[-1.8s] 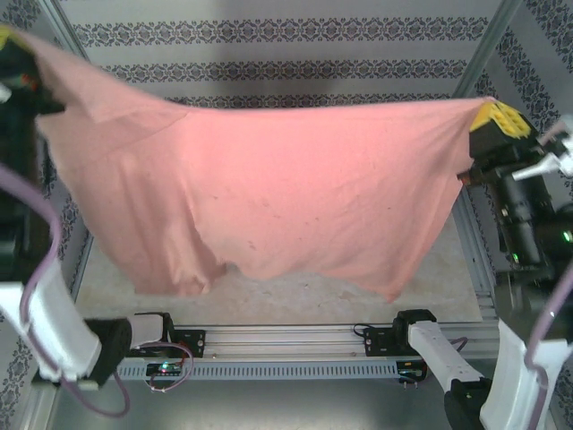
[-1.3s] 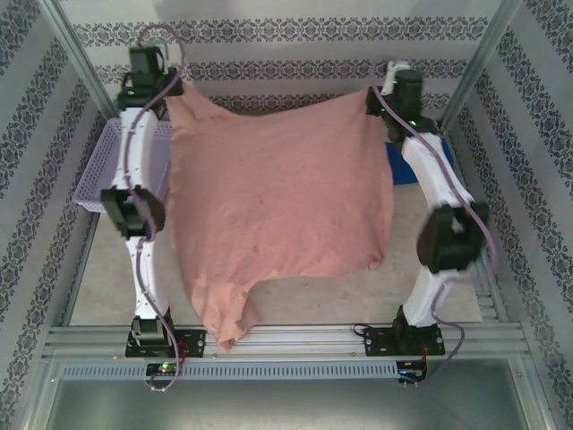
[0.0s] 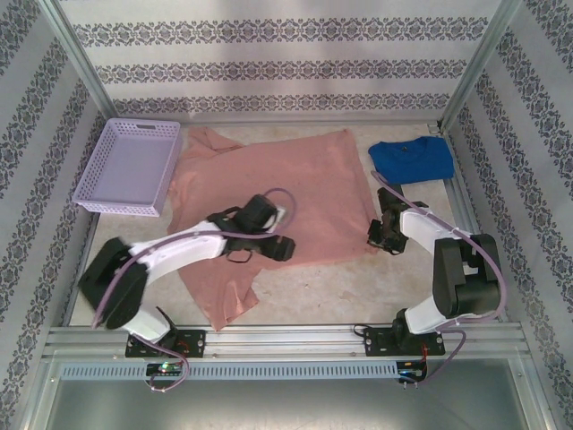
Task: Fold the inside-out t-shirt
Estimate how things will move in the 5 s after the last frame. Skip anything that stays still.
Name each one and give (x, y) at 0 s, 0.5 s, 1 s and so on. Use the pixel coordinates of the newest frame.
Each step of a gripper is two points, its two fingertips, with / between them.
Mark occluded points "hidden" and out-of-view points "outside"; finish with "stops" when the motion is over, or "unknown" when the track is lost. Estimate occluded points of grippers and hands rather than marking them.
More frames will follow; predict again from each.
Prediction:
robot's left gripper: (267, 241)/(289, 250) (331, 247)/(339, 262) (318, 256)/(318, 256) stops
robot's right gripper: (377, 244)/(380, 246) (376, 232)/(377, 233) (381, 228)/(386, 229) (359, 253)/(373, 257) (361, 255)/(366, 257) (373, 244)/(378, 246) (357, 251)/(370, 255) (365, 247)/(366, 248) (380, 240)/(384, 240) (374, 247)/(386, 249) (365, 249)/(374, 251)

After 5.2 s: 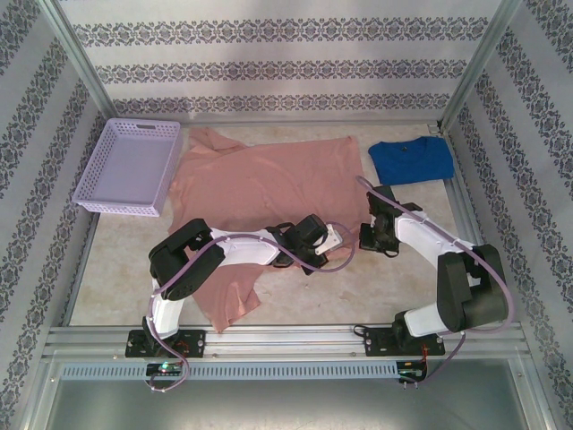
pink t-shirt: (264, 212) (264, 212) (266, 213) (267, 213) (267, 214) (268, 214) (274, 218) (275, 218) (275, 217) (274, 212) (273, 208)
robot's left gripper: (322, 258)/(322, 258) (326, 258)/(326, 258) (326, 261)/(326, 261) (329, 263)/(329, 263) (329, 263)/(329, 263) (326, 258)/(332, 267) (277, 230)/(291, 238) (206, 204)/(223, 199) (205, 189)/(221, 182) (209, 176)/(225, 170) (211, 164)/(228, 158)
robot's right gripper: (369, 246)/(371, 246) (381, 230)/(381, 230) (388, 235)/(396, 234) (381, 253)/(393, 258) (376, 253)/(386, 258) (381, 254)/(384, 255) (395, 254)/(401, 258) (347, 205)/(362, 209) (340, 183)/(351, 189) (340, 173)/(351, 178) (338, 164)/(351, 169)

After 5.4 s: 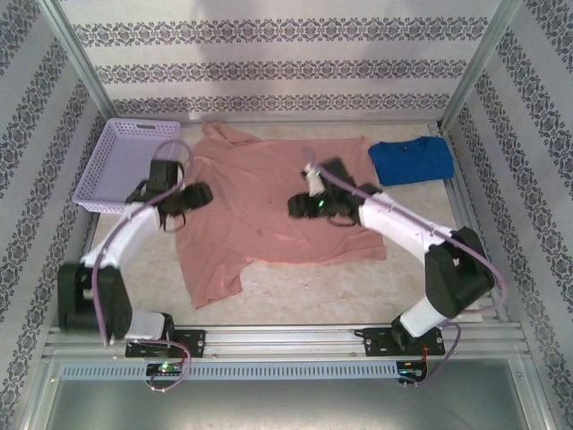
robot's left gripper: (189, 203)/(208, 195) (184, 278)/(199, 269) (184, 287)/(193, 282) (185, 286)/(187, 285) (184, 286)/(189, 283) (186, 279)/(194, 276) (187, 280)/(194, 276) (187, 280)/(194, 276) (185, 274)/(196, 268) (188, 278)/(197, 274) (183, 276)/(200, 267)
robot's right gripper: (291, 208)/(305, 207) (235, 291)/(244, 283) (234, 288)/(240, 282) (241, 287)/(245, 284) (249, 291)/(253, 287) (230, 293)/(236, 287) (239, 297)/(241, 293) (251, 296)/(253, 294) (240, 291)/(245, 287) (239, 293)/(243, 289) (239, 285)/(246, 279)

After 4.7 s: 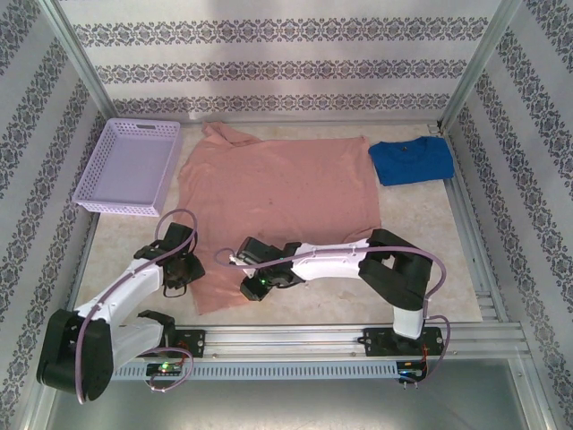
pink t-shirt: (271, 206) (271, 206) (271, 206) (271, 206) (271, 205) (271, 204) (271, 204) (272, 204) (274, 204) (276, 204) (278, 195)
robot's left gripper: (187, 278)/(198, 272) (185, 292)/(204, 283) (192, 310)/(206, 304) (197, 309)/(198, 309) (202, 289)/(202, 288) (205, 284)/(205, 284) (205, 281)/(206, 281) (201, 271)/(201, 271) (184, 267)/(184, 267) (178, 252)/(179, 252) (190, 209)/(190, 209)
robot's right gripper: (246, 292)/(251, 288) (249, 276)/(256, 270) (265, 260)/(272, 255) (269, 260)/(277, 255) (360, 230)/(378, 236) (375, 248)/(390, 256) (375, 251)/(385, 257) (379, 250)/(381, 251) (384, 262)/(385, 262) (384, 250)/(385, 251) (376, 225)/(376, 225)

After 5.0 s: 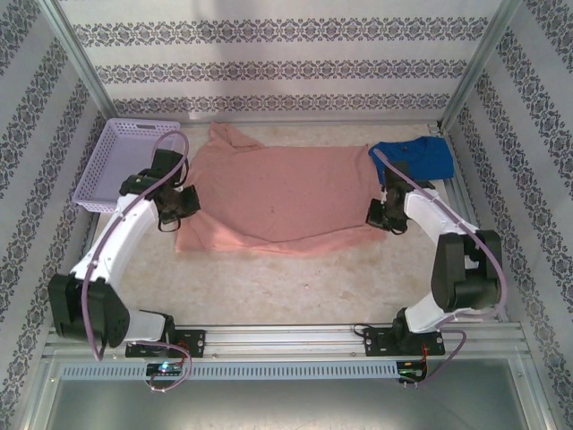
robot's left gripper: (190, 210)/(190, 210) (191, 198)/(191, 197) (191, 194)/(191, 194) (192, 191)/(192, 191) (189, 190)/(189, 190) (193, 188)/(195, 187) (179, 191)/(193, 184) (201, 218)/(216, 211) (212, 219)/(215, 218) (221, 187)/(221, 187) (225, 178)/(238, 176)
robot's right gripper: (376, 225)/(377, 225) (378, 221)/(378, 221) (379, 216)/(379, 216) (378, 214)/(379, 215) (376, 212)/(378, 213) (372, 200)/(384, 202) (357, 206)/(369, 208) stops

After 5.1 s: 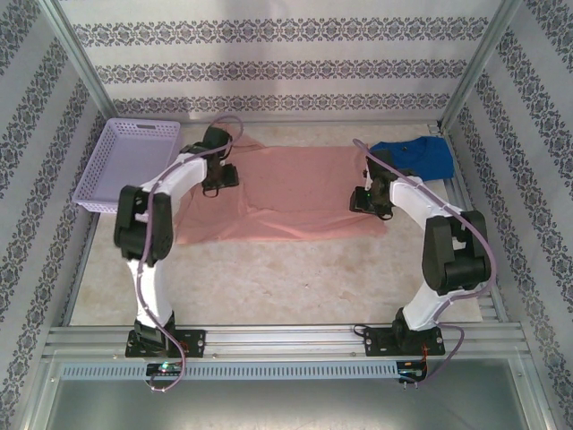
pink t-shirt: (278, 189) (278, 190) (277, 199) (276, 200) (280, 217) (283, 227) (283, 231) (283, 238) stops
robot's left gripper: (217, 184)/(232, 182) (190, 225)/(205, 220) (183, 241)/(198, 235) (196, 218)/(212, 212) (198, 232)/(214, 227) (203, 235)/(220, 229) (211, 218)/(229, 213) (206, 216)/(224, 211) (206, 164)/(222, 159) (212, 158)/(223, 155) (217, 159)/(217, 159)
robot's right gripper: (356, 208)/(368, 210) (364, 225)/(376, 228) (377, 240)/(390, 243) (360, 216)/(367, 218) (371, 229)/(379, 230) (368, 227)/(380, 228) (361, 210)/(371, 212) (365, 215)/(377, 216) (355, 188)/(367, 191) (355, 193)/(368, 195) (364, 185)/(377, 188)

